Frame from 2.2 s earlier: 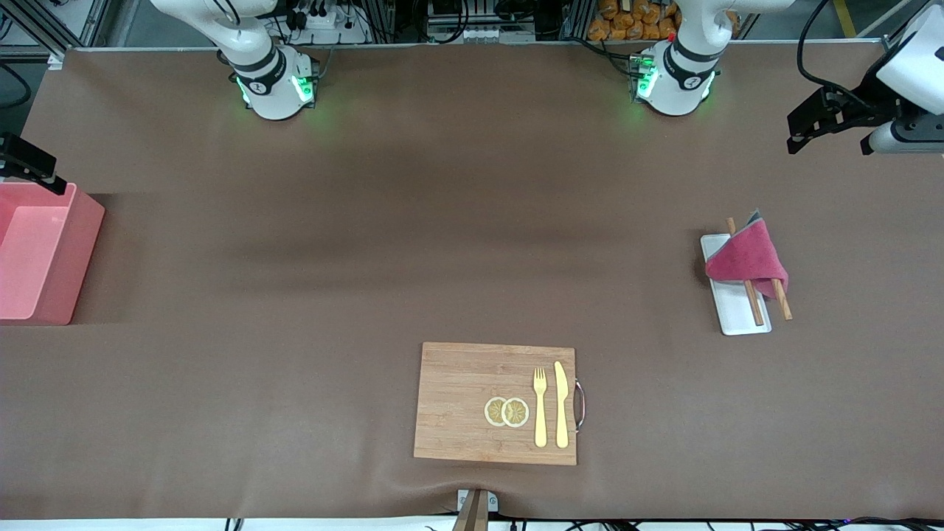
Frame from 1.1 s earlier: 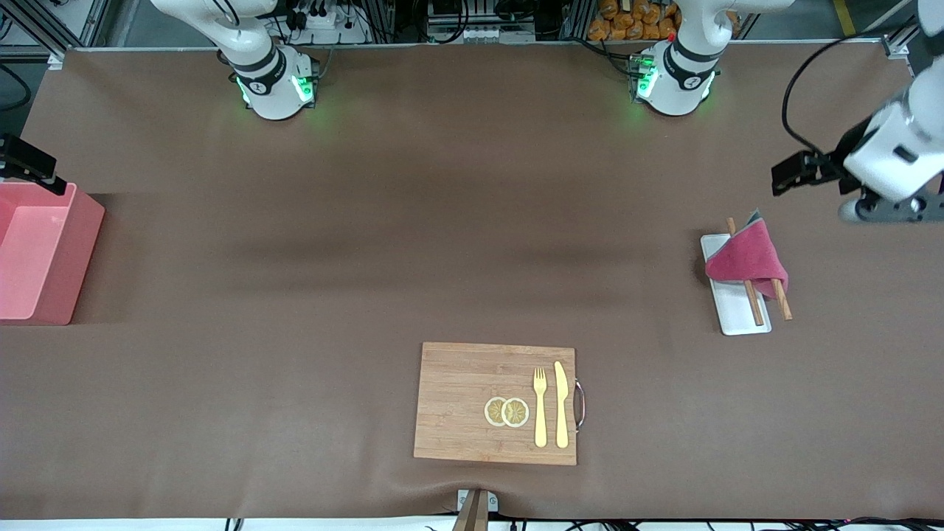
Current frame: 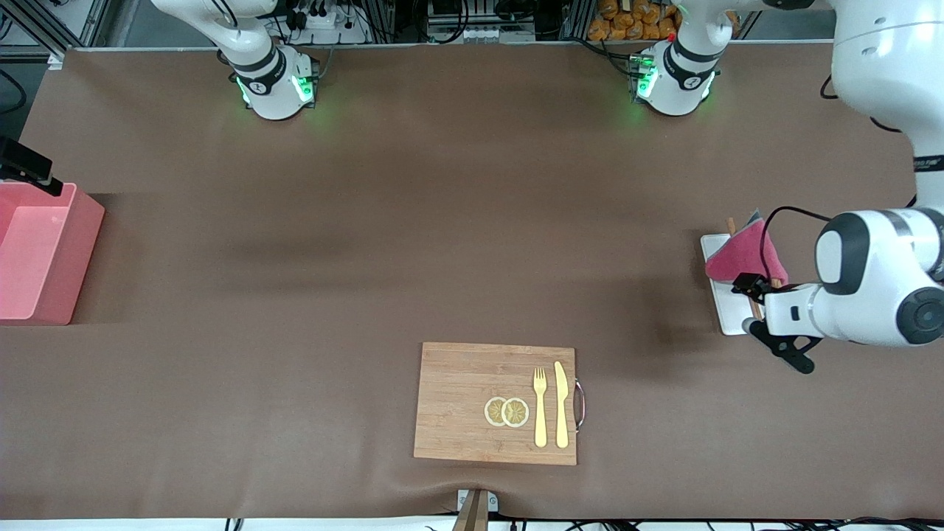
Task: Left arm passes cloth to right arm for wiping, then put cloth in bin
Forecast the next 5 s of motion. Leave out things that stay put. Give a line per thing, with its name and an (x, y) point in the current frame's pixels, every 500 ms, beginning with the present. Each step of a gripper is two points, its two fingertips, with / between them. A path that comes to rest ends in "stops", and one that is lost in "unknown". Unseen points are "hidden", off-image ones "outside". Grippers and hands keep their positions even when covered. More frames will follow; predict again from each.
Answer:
pink cloth: (748, 258) (748, 258) (748, 258) (744, 255) (741, 251) (743, 246) (754, 246) (716, 245) (620, 242) (530, 237) (446, 205)
robot's left gripper: (735, 289)/(770, 317) (726, 283)/(759, 310) (732, 268)/(763, 293) (729, 261)/(758, 283) (740, 259)/(748, 265) (743, 258)/(744, 258) (763, 248)/(763, 249) (722, 234)/(723, 234) (621, 224)/(622, 224) (519, 215)/(521, 215) (436, 188)/(438, 188)
robot's right gripper: outside/(58, 190) outside/(60, 191) outside/(61, 192) (1, 198)/(65, 196) (1, 198)/(65, 196) (1, 198)/(65, 196) (3, 200)/(66, 197) (23, 201)/(84, 197) (131, 189)/(176, 203) (231, 175)/(264, 208) (308, 183)/(335, 224)

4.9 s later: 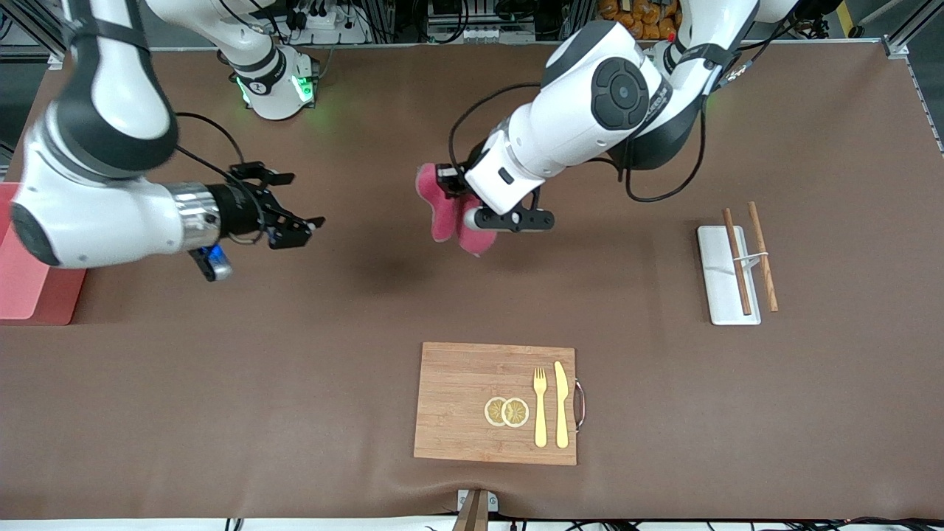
pink cloth: (454, 209) (427, 200) (415, 205) (420, 209) (398, 216) (321, 242) (243, 268) (173, 272) (169, 271) (247, 271) (279, 265)
robot's left gripper: (447, 193)/(448, 193) (391, 187)/(392, 187) (386, 191)/(387, 191) (387, 192)/(388, 192) (386, 200)/(421, 203) (504, 257)/(553, 249) (634, 302)/(684, 290) (726, 281)/(781, 274) (771, 212)/(834, 215) (771, 168)/(837, 179) (770, 168)/(836, 179)
robot's right gripper: (295, 179)/(322, 219) (367, 167)/(391, 211) (386, 166)/(402, 196) (397, 182)/(398, 184) (375, 198)/(377, 199) (367, 247)/(369, 249) (245, 279)/(247, 280) (136, 273)/(138, 273) (137, 274)/(139, 274) (232, 273)/(234, 274) (274, 266)/(275, 266)

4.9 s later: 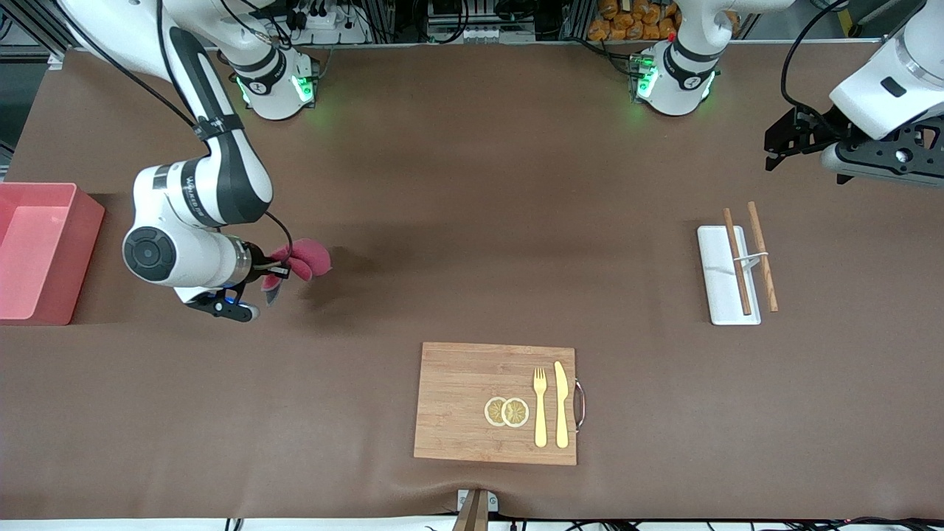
pink cloth: (298, 265) (192, 265) (86, 265) (36, 263) (20, 258) stops
robot's left gripper: (770, 167)/(835, 178) (783, 179)/(848, 188) (790, 183)/(855, 190) (804, 176)/(870, 183) (827, 174)/(894, 178) (800, 170)/(866, 177) (793, 169)/(858, 177) (792, 168)/(857, 177) (790, 174)/(855, 183) (792, 175)/(856, 183) (796, 182)/(859, 189)
robot's right gripper: (275, 266)/(277, 266) (230, 277)/(232, 277) (75, 283)/(77, 282) outside outside outside outside/(3, 244) outside outside/(32, 239) (29, 223)/(83, 228) (8, 175)/(63, 186)

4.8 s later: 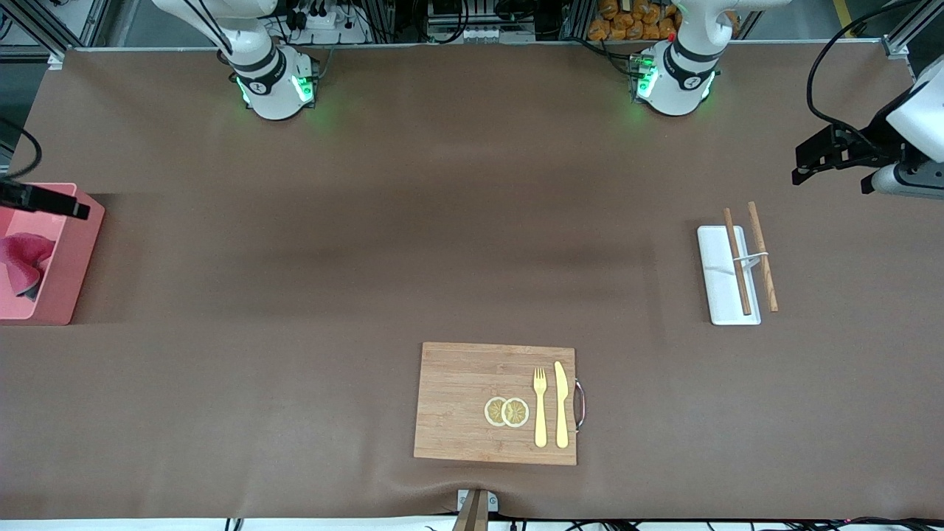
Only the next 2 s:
robot's right gripper: (29, 202)/(84, 212) (0, 150)/(54, 161) (7, 162)/(60, 173) (19, 172)/(72, 184) (30, 174)/(85, 183)

